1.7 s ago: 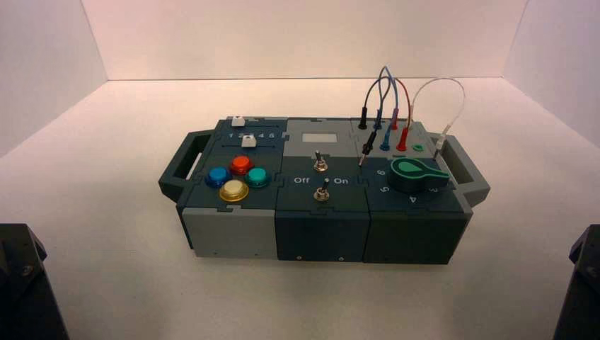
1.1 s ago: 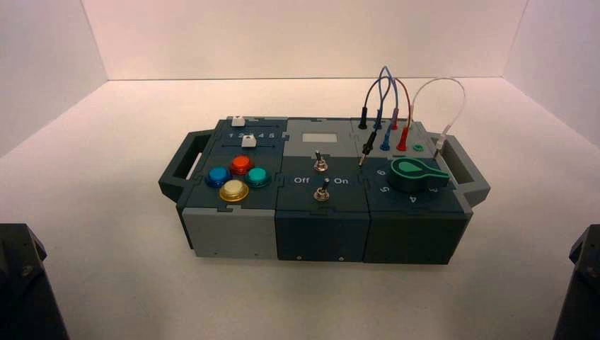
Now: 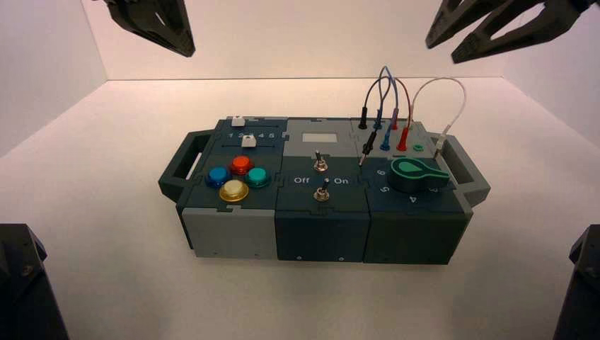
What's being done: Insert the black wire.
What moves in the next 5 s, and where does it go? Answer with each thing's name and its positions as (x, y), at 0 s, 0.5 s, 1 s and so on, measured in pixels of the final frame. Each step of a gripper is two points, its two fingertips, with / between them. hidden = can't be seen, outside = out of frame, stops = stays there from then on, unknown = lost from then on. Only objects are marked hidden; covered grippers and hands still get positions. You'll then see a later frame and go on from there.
black wire plug: (368, 147) (368, 147) (368, 147) (368, 147) (368, 147) (371, 147) (373, 144) (371, 136) (369, 129) stops
left gripper: (187, 56) (197, 66) (206, 75) (215, 85) (216, 90) (216, 90) (216, 90) stops
right gripper: (428, 48)/(455, 63) (407, 76)/(433, 89) (385, 104)/(411, 114) (364, 132)/(389, 140) (361, 143)/(382, 147) (363, 149)/(376, 151) (366, 148)/(373, 148) (363, 140)/(372, 139) (361, 131)/(370, 130) stops

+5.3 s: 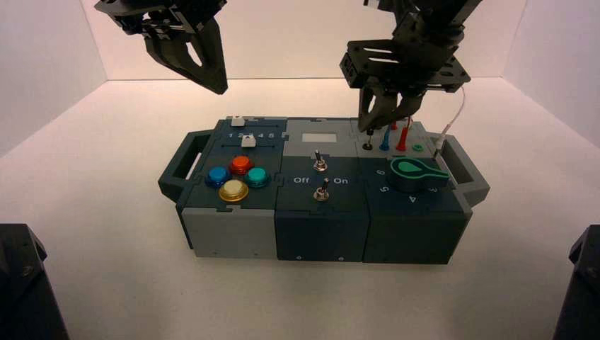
black wire plug: (370, 130) (371, 128) (372, 127) (371, 128) (369, 132) (369, 133) (367, 135) (364, 137) (361, 139) (359, 144) (358, 151)
grey control box with handles: (323, 188) (323, 188) (323, 188) (323, 188) (323, 188) (323, 188) (320, 189) (317, 191) (313, 193) (310, 196) (308, 201)
right gripper: (362, 131)/(371, 131) (362, 130)/(372, 129) (363, 129)/(372, 128) (362, 130)/(372, 129) (361, 134)/(370, 132) (360, 134)/(369, 133) (358, 137)/(368, 135) (355, 139)/(364, 137) (351, 141)/(360, 139) (349, 147)/(358, 144) (350, 156)/(359, 152)

